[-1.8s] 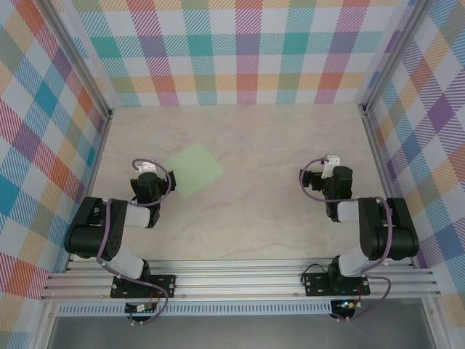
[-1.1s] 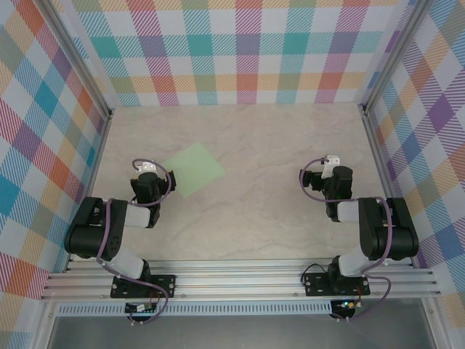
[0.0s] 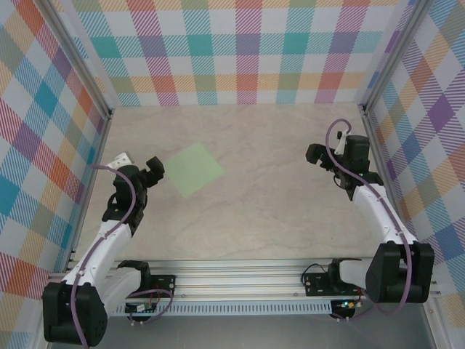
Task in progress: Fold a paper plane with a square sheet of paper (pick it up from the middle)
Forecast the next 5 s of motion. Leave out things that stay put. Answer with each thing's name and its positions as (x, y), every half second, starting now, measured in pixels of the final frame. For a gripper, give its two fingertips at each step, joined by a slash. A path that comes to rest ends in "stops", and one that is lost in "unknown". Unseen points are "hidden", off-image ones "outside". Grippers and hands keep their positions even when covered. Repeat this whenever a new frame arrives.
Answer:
light green square paper: (193, 169) (193, 169) (193, 169) (205, 174) (221, 183) (232, 197) (232, 197) (232, 197) (235, 198) (243, 201) (249, 202)
robot's left gripper: (130, 173)/(153, 160) (167, 175)/(185, 166) (187, 175)/(205, 168) (193, 169)/(211, 163) (219, 183)/(237, 182) (228, 197)/(247, 198) (195, 202)/(217, 197) (181, 202)/(203, 193) (181, 203)/(202, 193) (187, 198)/(206, 187) (185, 191)/(206, 182)
robot's right gripper: (311, 150)/(334, 157) (293, 161)/(309, 171) (289, 162)/(303, 173) (287, 165)/(301, 176) (288, 170)/(304, 182) (285, 173)/(301, 184) (253, 174)/(270, 181) (232, 177)/(249, 182) (229, 186)/(246, 190) (241, 197)/(260, 198) (244, 190)/(263, 191)

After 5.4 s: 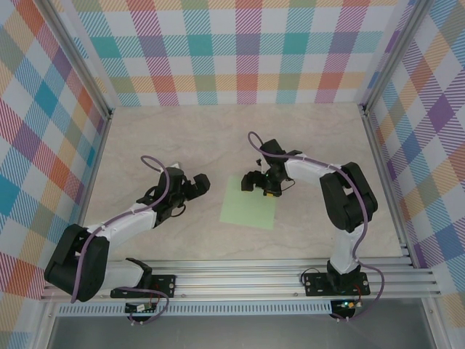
robot's left gripper: (184, 189)/(205, 180) (188, 187)/(208, 179) (184, 189)/(204, 180) (182, 192)/(203, 183) (177, 194)/(198, 185) (176, 195)/(197, 186) stops
robot's right gripper: (244, 191)/(263, 194) (238, 186)/(258, 187) (242, 198)/(263, 200) (237, 195)/(257, 194) (232, 192)/(257, 189) (232, 198)/(256, 196) stops

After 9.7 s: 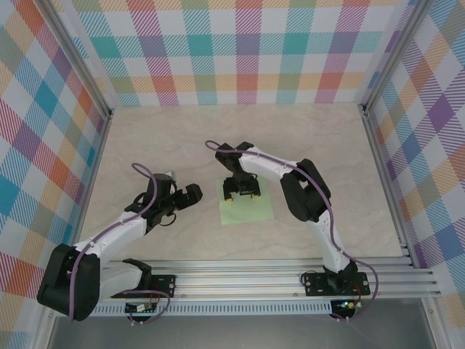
robot's right gripper: (233, 203)/(252, 200) (232, 201)/(251, 198) (232, 206)/(256, 202) (233, 207)/(254, 203) (232, 214)/(257, 209) (231, 218)/(255, 212) (231, 215)/(254, 211) (230, 221)/(255, 216) (234, 227)/(258, 222) (233, 224)/(257, 218) (226, 212)/(251, 207)

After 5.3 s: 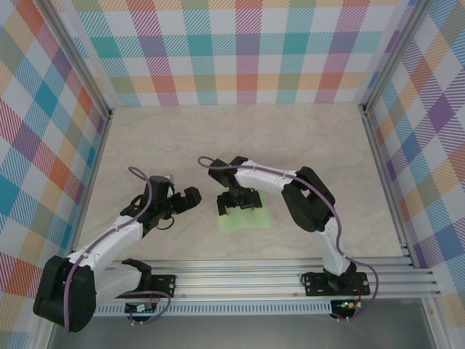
light green square paper: (242, 207) (243, 207) (242, 207) (241, 207) (241, 207) (242, 201) (243, 194) (247, 197) (253, 199) (254, 201) (255, 203)
robot's left gripper: (177, 205)/(197, 196) (176, 205)/(197, 196) (176, 205)/(196, 196) (175, 206)/(196, 197) (175, 206)/(196, 197) (175, 206)/(196, 196) (175, 205)/(196, 196) (188, 203)/(207, 193) (208, 199)/(225, 193) (215, 200)/(228, 196) (220, 199)/(232, 195)
robot's right gripper: (228, 213)/(253, 208) (233, 213)/(248, 210) (234, 200)/(250, 199) (230, 211)/(255, 207) (233, 212)/(253, 209) (238, 208)/(247, 206) (236, 193)/(244, 194) (247, 200)/(261, 207) (256, 199)/(273, 204) (257, 205)/(274, 207) (259, 207)/(275, 208)

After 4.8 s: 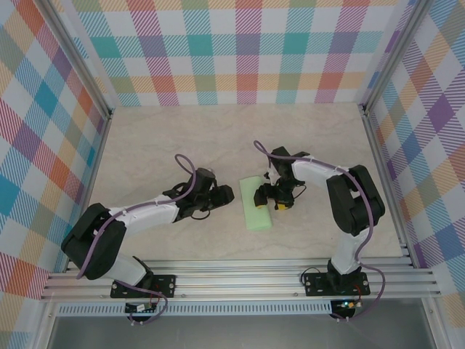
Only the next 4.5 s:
light green square paper: (255, 203) (256, 204) (257, 204) (253, 198) (248, 192) (244, 185) (243, 190) (243, 194) stops
robot's left gripper: (219, 200)/(231, 195) (221, 199)/(233, 195) (222, 199)/(234, 195) (221, 199)/(233, 195) (216, 198)/(229, 194) (203, 195)/(218, 190) (197, 195)/(211, 189) (201, 199)/(215, 193) stops
robot's right gripper: (258, 207)/(275, 209) (260, 208)/(276, 208) (262, 208)/(275, 208) (256, 205)/(265, 206) (254, 199)/(261, 201) (245, 187)/(251, 189) (240, 194)/(248, 198) (244, 197)/(257, 200) (241, 200)/(256, 201) (244, 202)/(259, 201)

